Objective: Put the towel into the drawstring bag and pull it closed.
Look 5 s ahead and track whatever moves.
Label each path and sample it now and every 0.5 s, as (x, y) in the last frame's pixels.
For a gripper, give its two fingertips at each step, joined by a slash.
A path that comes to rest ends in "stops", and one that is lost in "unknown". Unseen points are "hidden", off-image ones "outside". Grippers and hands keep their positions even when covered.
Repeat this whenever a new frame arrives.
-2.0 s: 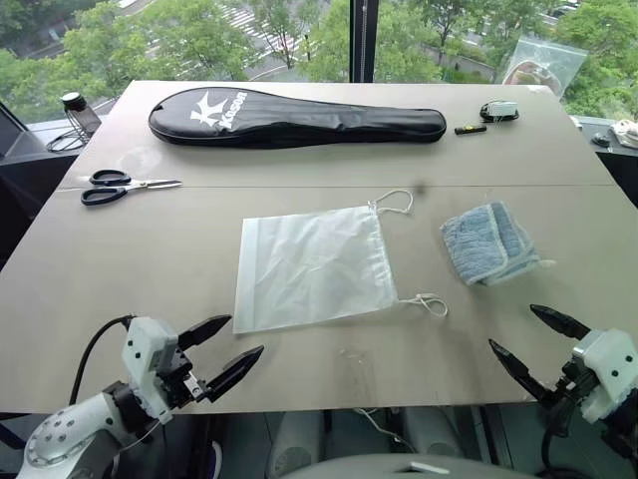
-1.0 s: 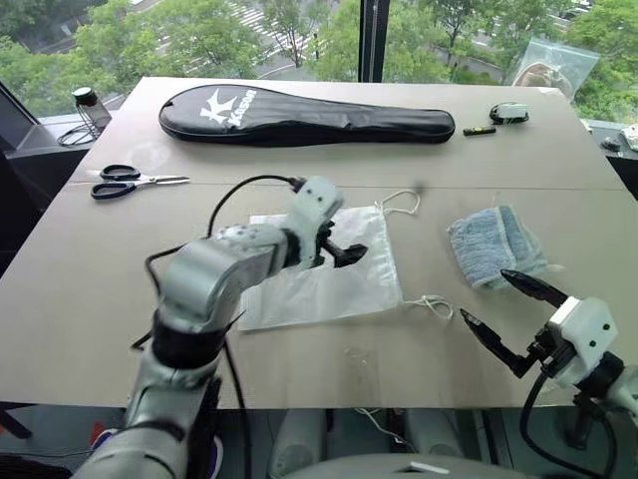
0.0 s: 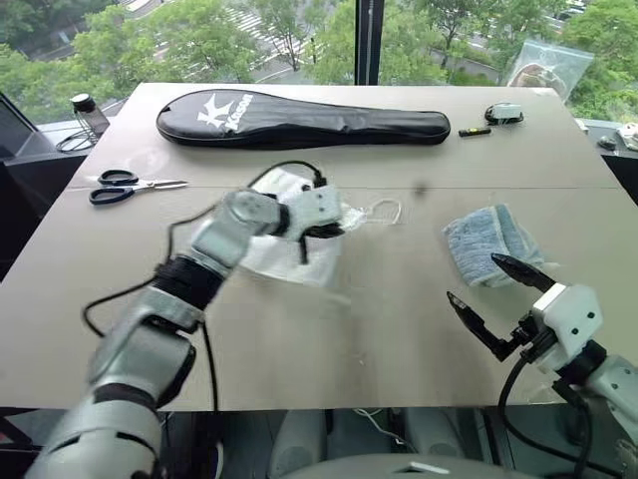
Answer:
white drawstring bag: (287, 229) (247, 225) (247, 225) (247, 225) (246, 223) (240, 213) (237, 207) (251, 211) (277, 211) (282, 213) (293, 224)
blue folded towel: (494, 245) (494, 245) (494, 245) (494, 245) (494, 245) (494, 245) (494, 245) (494, 245) (491, 246) (421, 271) (356, 245)
left gripper: (342, 229)/(346, 232) (291, 230)/(292, 250) (280, 225)/(296, 245) (280, 231)/(295, 250) (278, 234)/(294, 252) (268, 227)/(278, 238) (259, 223)/(263, 227) (277, 211)/(279, 213) (308, 208)/(311, 210) (320, 233)/(323, 235) (329, 245)/(331, 249)
right gripper: (447, 291)/(490, 254) (417, 292)/(455, 250) (410, 295)/(447, 253) (411, 294)/(445, 251) (412, 292)/(445, 249) (412, 292)/(445, 249) (413, 288)/(447, 247) (449, 239)/(490, 212) (483, 250)/(490, 244) (416, 267)/(423, 262) (357, 243)/(364, 235)

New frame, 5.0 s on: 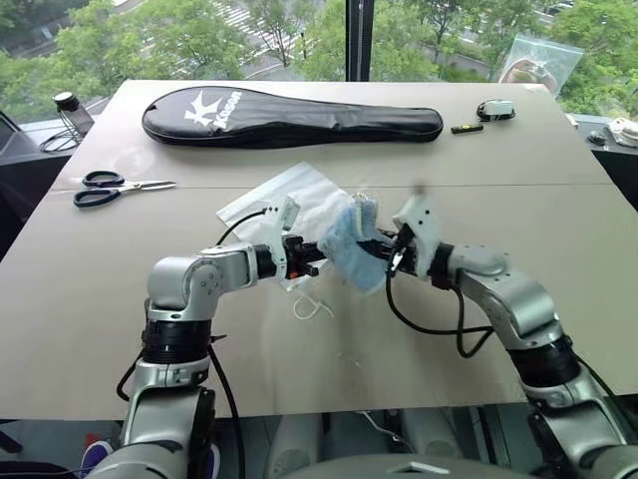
white drawstring bag: (293, 224) (290, 221) (283, 214) (290, 216) (300, 218) (303, 221) (295, 221) (288, 222) (291, 220) (289, 218) (280, 221)
blue folded towel: (356, 245) (344, 257) (332, 254) (327, 250) (326, 247) (323, 245) (311, 244) (300, 243) (293, 240) (289, 237) (284, 243)
left gripper: (329, 245)/(331, 249) (324, 236)/(326, 238) (319, 205)/(321, 207) (329, 212)/(331, 214) (340, 221)/(343, 223) (340, 226)/(342, 229) (322, 230)/(325, 234) (303, 235)/(307, 239) (289, 223)/(295, 229) (281, 211)/(287, 217) (249, 204)/(263, 222)
right gripper: (357, 243)/(364, 235) (340, 257)/(347, 246) (328, 254)/(334, 245) (326, 253)/(338, 239) (329, 253)/(348, 233) (341, 249)/(364, 231) (354, 251)/(375, 229) (366, 252)/(387, 228) (365, 228)/(380, 213) (355, 221)/(360, 217) (366, 209)/(370, 206)

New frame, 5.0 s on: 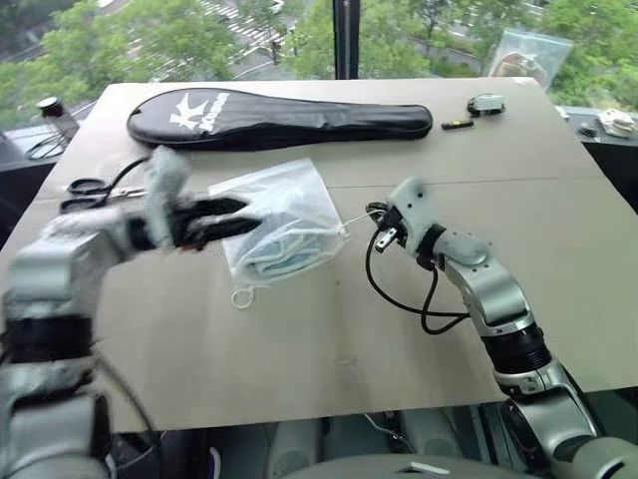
white drawstring bag: (280, 221) (302, 214) (294, 218) (343, 201) (438, 184) (505, 191) (495, 203) (440, 211) (375, 211) (321, 212) (319, 192)
blue folded towel: (284, 243) (306, 235) (298, 237) (343, 217) (432, 195) (497, 204) (497, 216) (443, 223) (375, 222) (318, 221) (314, 199)
left gripper: (249, 204)/(263, 222) (251, 287)/(277, 308) (252, 277)/(260, 282) (167, 215)/(172, 218) (91, 150)/(95, 153) (114, 135)/(118, 137) (266, 194)/(269, 196) (340, 234)/(343, 239) (368, 261)/(371, 269) (385, 280)/(387, 284) (329, 238)/(332, 241)
right gripper: (366, 209)/(370, 206) (362, 199)/(366, 195) (375, 181)/(379, 178) outside outside outside (518, 213)/(522, 209) (470, 216)/(474, 212) (405, 216)/(409, 212) (357, 217)/(361, 213) (416, 169)/(420, 164)

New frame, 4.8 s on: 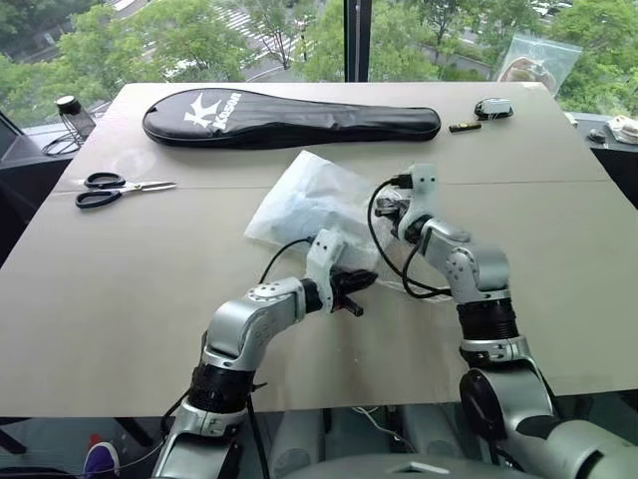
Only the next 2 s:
white drawstring bag: (320, 210) (318, 165) (330, 146) (339, 161) (348, 177)
blue folded towel: (314, 220) (314, 168) (325, 149) (334, 164) (342, 179)
left gripper: (376, 272)/(379, 275) (258, 186)/(262, 189) (205, 151)/(209, 154) (240, 191)/(248, 195) (274, 231)/(286, 237)
right gripper: (375, 206)/(379, 202) (478, 114)/(482, 109) (519, 94)/(523, 90) (476, 160)/(485, 152) (433, 227)/(447, 214)

